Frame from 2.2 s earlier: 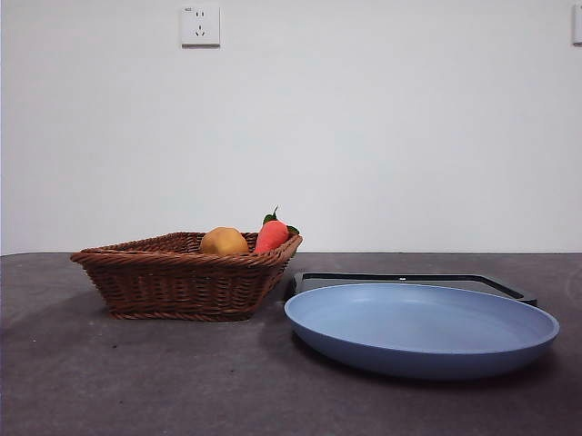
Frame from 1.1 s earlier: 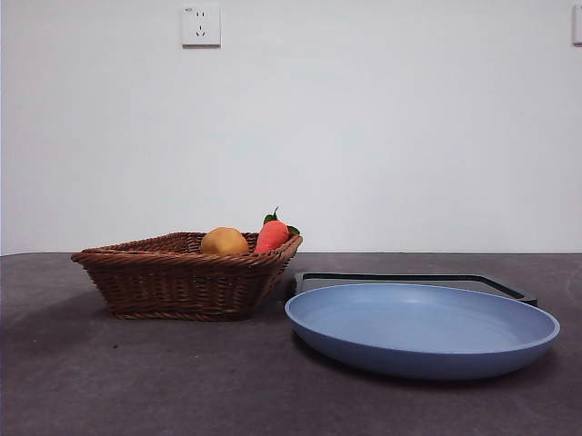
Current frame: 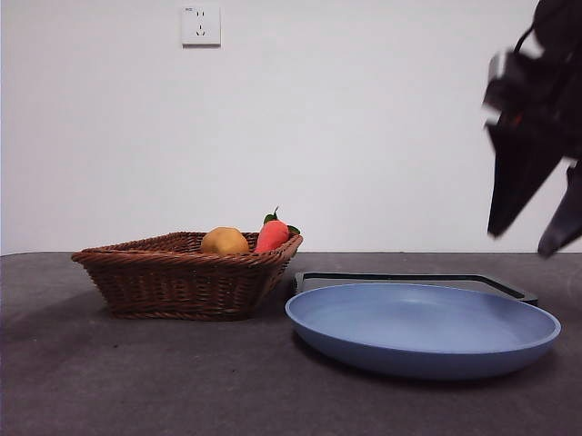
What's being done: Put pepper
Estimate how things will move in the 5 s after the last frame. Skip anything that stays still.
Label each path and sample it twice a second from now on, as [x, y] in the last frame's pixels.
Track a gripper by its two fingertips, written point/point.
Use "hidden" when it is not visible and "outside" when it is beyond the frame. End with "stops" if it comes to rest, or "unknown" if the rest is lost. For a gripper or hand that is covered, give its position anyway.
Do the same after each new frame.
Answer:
blue plate: [422, 331] [421, 331] [421, 324] [450, 259] [488, 158] [497, 142] [496, 141] [491, 151] [462, 186] [414, 188] [419, 193]
green pepper: hidden hidden hidden hidden hidden hidden hidden [207, 212] [274, 115] [379, 149] [393, 179]
left gripper: outside outside outside [53, 114]/[98, 77] [158, 195]/[203, 182] [176, 268]/[222, 262] [175, 276]/[219, 273] [194, 217]/[229, 219] [259, 121]/[298, 125] [362, 160]/[404, 158] [363, 185]/[410, 181]
right gripper: [493, 236]/[542, 255] [493, 316]/[535, 324] [507, 312]/[514, 316] [536, 226]/[542, 230] [578, 142]/[580, 146] outside outside outside [554, 168]/[561, 174] [507, 185]/[515, 193] [516, 190]/[524, 198]

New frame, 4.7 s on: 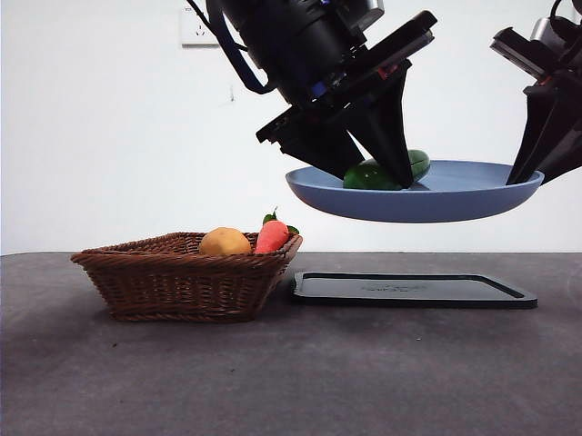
blue plate: [415, 190] [422, 196] [422, 215] [418, 247] [412, 269] [410, 276] stops
green pepper: [387, 173] [397, 182] [403, 203] [404, 240] [402, 265] [400, 270] stops
right gripper: [508, 185]/[516, 194] [521, 193]/[528, 201] [519, 212]/[527, 222] [498, 243]/[503, 255] [484, 268]/[491, 278] [473, 273]/[495, 287] [507, 145]/[537, 161] outside outside outside outside

